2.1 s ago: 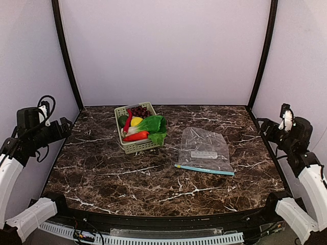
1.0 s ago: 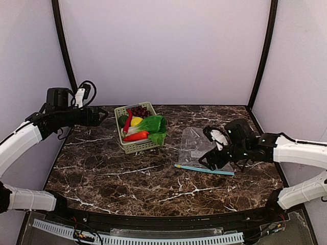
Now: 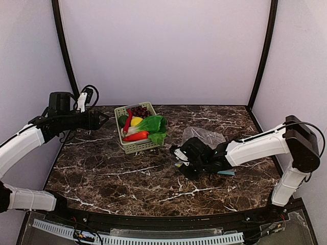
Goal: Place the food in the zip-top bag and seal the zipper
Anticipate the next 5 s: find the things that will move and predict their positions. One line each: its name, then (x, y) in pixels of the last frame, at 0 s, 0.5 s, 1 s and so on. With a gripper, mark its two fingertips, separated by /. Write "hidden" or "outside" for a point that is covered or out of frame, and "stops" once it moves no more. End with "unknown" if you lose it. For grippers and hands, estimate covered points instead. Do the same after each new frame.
clear zip-top bag with blue zipper: (204, 152) (204, 152) (201, 151) (188, 153) (185, 165) (183, 163) stops
left gripper: (109, 117)/(108, 119) (111, 118)/(110, 120) (120, 120)/(120, 124) (154, 127)/(156, 140) (165, 146)/(165, 160) (166, 151)/(166, 161) (166, 155)/(166, 160) stops
right gripper: (181, 169)/(192, 178) (183, 167)/(191, 176) (183, 162)/(189, 170) (179, 149)/(180, 151) (175, 157)/(175, 160) (172, 157)/(173, 160) (171, 158)/(172, 161) (172, 155)/(173, 160) (172, 150)/(172, 156) (168, 151)/(168, 157) (167, 152)/(168, 155)

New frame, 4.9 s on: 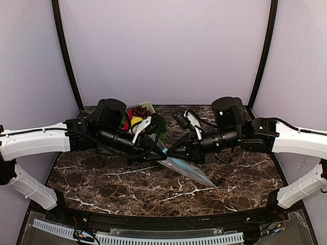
clear zip-top bag with blue zipper: (180, 162) (180, 163) (179, 163) (178, 162) (178, 162) (177, 161) (176, 159) (175, 158) (174, 158) (172, 158) (170, 157)
left gripper: (167, 156)/(167, 159) (167, 157)/(167, 159) (166, 156)/(166, 159) (165, 155)/(165, 158) (165, 154)/(165, 156) (163, 151)/(163, 154) (162, 148)/(162, 150) (160, 145)/(160, 147) (158, 141)/(158, 144) (156, 137)/(155, 140) (154, 134)/(153, 137)

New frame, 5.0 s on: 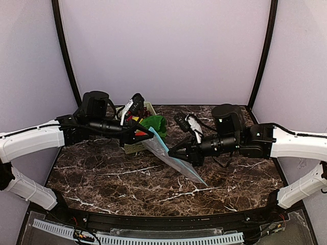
clear zip-top bag with blue zipper: (170, 157) (167, 154) (164, 151) (160, 148) (155, 146) (151, 144) (148, 143) (150, 144) (158, 151) (162, 162) (162, 163)
left gripper: (154, 134)/(153, 137) (151, 130)/(150, 133) (147, 126)/(146, 129) (142, 121)/(142, 123) (138, 117)/(137, 119) (134, 114)/(133, 116) (131, 111)/(131, 113) (133, 113)/(132, 115) (141, 121)/(140, 124) (148, 132)/(147, 134) (149, 133)/(148, 136)
right gripper: (168, 152)/(169, 155) (169, 153)/(169, 155) (170, 153)/(170, 156) (170, 154)/(171, 156) (171, 154)/(172, 157) (172, 155)/(172, 158) (172, 156)/(173, 158) (175, 155)/(175, 158) (180, 152)/(179, 157) (177, 152)/(177, 156) (168, 159)/(168, 163)

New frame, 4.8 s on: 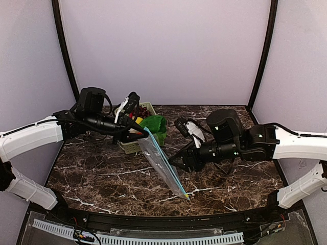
clear zip-top bag with blue zipper: (162, 163) (162, 163) (164, 160) (170, 155) (193, 139) (192, 154) (188, 158) (184, 160) (182, 160) (182, 158) (179, 158)
left gripper: (149, 133)/(148, 136) (148, 133)/(148, 135) (147, 128)/(147, 133) (143, 118)/(145, 128) (133, 119)/(135, 126) (149, 138)/(149, 141) (159, 145)/(158, 150) (166, 148)/(165, 156) (168, 151)/(168, 156) (165, 154)/(165, 156) (154, 157)/(154, 159)
right gripper: (170, 159)/(170, 164) (166, 159)/(166, 163) (168, 156)/(169, 159) (179, 150)/(180, 153) (198, 133)/(199, 136) (186, 151)/(187, 154) (178, 156)/(179, 159) (173, 157)/(173, 160) (171, 157)/(171, 159) (173, 156)/(174, 159) (177, 155)/(178, 158)

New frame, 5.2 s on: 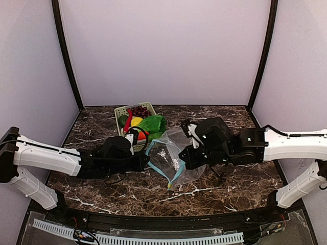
clear zip-top bag with blue zipper: (178, 158) (179, 158) (183, 157) (186, 157) (186, 155) (185, 153) (181, 146) (178, 139) (193, 129) (203, 138) (202, 156)
long red chili pepper: (128, 122) (128, 122) (128, 122) (128, 122) (128, 122) (128, 122) (127, 122) (123, 115) (129, 111) (144, 132) (156, 155)
left gripper: (149, 158)/(149, 160) (154, 157)/(153, 161) (156, 145)/(155, 151) (139, 123)/(137, 127) (133, 123)/(129, 127) (131, 126)/(126, 129) (128, 127)/(125, 128) (124, 120)/(122, 122) (127, 117)/(126, 120) (141, 140)/(139, 144) (153, 163)/(151, 166)
right gripper: (179, 155)/(180, 157) (178, 154)/(179, 157) (178, 152)/(179, 154) (181, 152)/(182, 154) (182, 150)/(183, 152) (182, 148)/(183, 151) (181, 140)/(182, 142) (184, 131)/(185, 134) (199, 119)/(200, 122) (203, 129)/(204, 132) (194, 148)/(195, 151)

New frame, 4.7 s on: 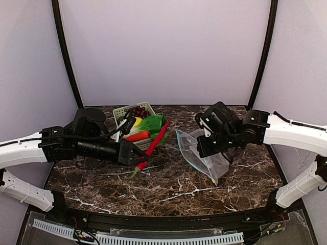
clear zip-top bag with blue zipper: (203, 154) (201, 158) (200, 161) (200, 160) (194, 157) (193, 160) (187, 161) (186, 163) (187, 165) (190, 171) (191, 169)
long red chili pepper: (152, 148) (159, 160) (166, 169) (168, 172) (166, 170) (173, 166) (177, 163) (179, 164) (183, 168) (195, 177) (196, 177)
left gripper: (148, 157)/(146, 160) (157, 168)/(155, 171) (164, 176)/(162, 180) (167, 180)/(165, 183) (166, 177)/(164, 181) (176, 169)/(174, 172) (179, 165)/(178, 169) (180, 162)/(179, 167) (181, 160)/(180, 165) (173, 153)/(171, 159) (165, 166)/(164, 170)
right gripper: (197, 147)/(199, 150) (191, 149)/(192, 152) (186, 148)/(188, 151) (187, 146)/(188, 149) (183, 148)/(184, 151) (178, 154)/(179, 156) (175, 155)/(176, 158) (174, 155)/(175, 157) (176, 154)/(176, 156) (181, 153)/(182, 155) (182, 152)/(182, 154)

